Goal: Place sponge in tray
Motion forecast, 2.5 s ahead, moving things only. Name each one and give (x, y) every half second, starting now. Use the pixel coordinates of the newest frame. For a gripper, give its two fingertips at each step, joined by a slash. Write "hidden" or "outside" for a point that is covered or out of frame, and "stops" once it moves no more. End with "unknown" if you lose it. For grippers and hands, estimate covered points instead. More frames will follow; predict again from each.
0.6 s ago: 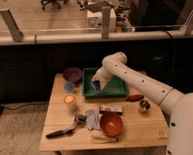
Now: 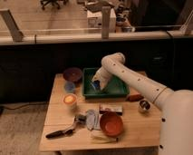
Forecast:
blue sponge: (96, 85) (97, 85) (97, 85) (98, 85) (99, 90) (99, 90)
robot's right gripper: (98, 84)/(97, 84) (99, 85)/(97, 83) (102, 88)/(94, 78) (105, 89)/(93, 76) (106, 89)/(94, 75) (106, 88)/(94, 74)

